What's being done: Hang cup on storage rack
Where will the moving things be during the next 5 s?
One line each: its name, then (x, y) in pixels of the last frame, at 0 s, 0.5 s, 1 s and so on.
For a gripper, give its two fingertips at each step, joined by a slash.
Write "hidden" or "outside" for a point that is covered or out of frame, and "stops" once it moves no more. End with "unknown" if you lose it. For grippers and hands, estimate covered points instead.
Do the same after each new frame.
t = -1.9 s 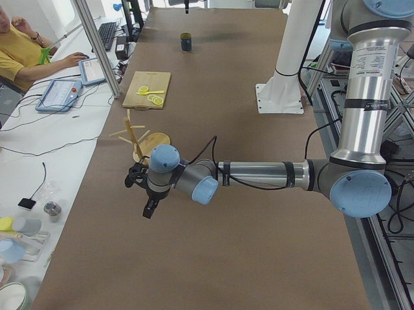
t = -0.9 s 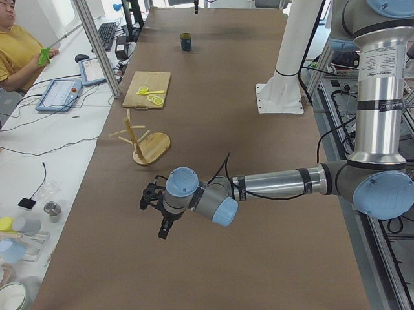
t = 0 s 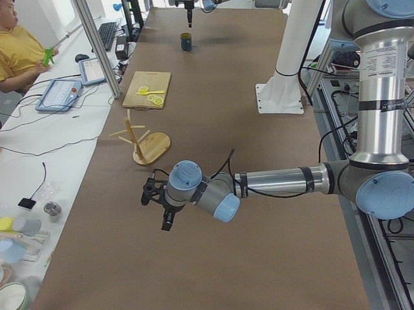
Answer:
dark blue cup with yellow interior: (186, 42) (186, 42) (186, 42) (185, 45) (194, 63) (202, 81) (206, 90) (206, 93) (206, 95) hidden hidden
robot's left gripper: (165, 225)/(171, 202) (165, 224)/(170, 202) (165, 224)/(170, 202) (164, 223)/(170, 201) (164, 225)/(170, 203) (164, 225)/(170, 202) (165, 223)/(170, 201) (163, 191)/(166, 170) (173, 135)/(179, 120) (182, 111)/(192, 100) (194, 110)/(207, 103)
robot's right gripper: (189, 29)/(190, 24) (186, 38)/(186, 33) (184, 40)/(184, 37) (184, 41)/(184, 41) (191, 60)/(191, 60) (201, 81)/(201, 80) (205, 88)/(206, 86) (200, 77)/(202, 72) (191, 57)/(194, 53) (189, 40)/(191, 36) (188, 33)/(190, 28)

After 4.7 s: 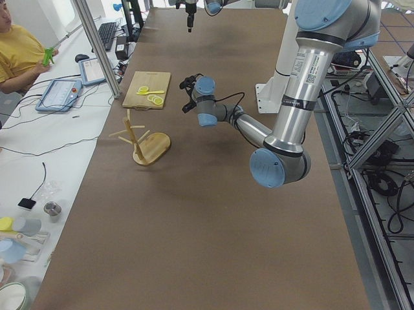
dark blue cup with yellow interior: hidden hidden hidden (206, 96) (205, 96) (193, 91) (171, 86) (149, 88) (141, 94) (132, 100) (129, 108)
robot's left gripper: (187, 110)/(199, 102) (201, 109)/(214, 103) (203, 106)/(216, 101) (205, 108)/(216, 104) (207, 109)/(213, 106) (207, 107)/(210, 105) (182, 96)/(184, 93) (163, 89)/(163, 85) (152, 83)/(150, 79) (141, 89)/(138, 87) (139, 95)/(136, 93)

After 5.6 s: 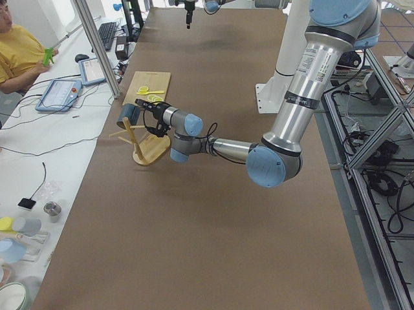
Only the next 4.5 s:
robot's left gripper: (142, 104)/(137, 101) (150, 112)/(138, 104) (163, 138)/(154, 123) (162, 176)/(163, 155) (150, 206)/(156, 185) (157, 204)/(163, 185) (188, 204)/(191, 184) (204, 217)/(209, 197) (204, 222)/(208, 200) (201, 220)/(206, 198)
robot's right gripper: (187, 31)/(189, 25) (187, 31)/(189, 25) (187, 31)/(189, 25) (187, 30)/(188, 24) (186, 29)/(188, 23) (188, 23)/(189, 17) (199, 19)/(199, 14) stops

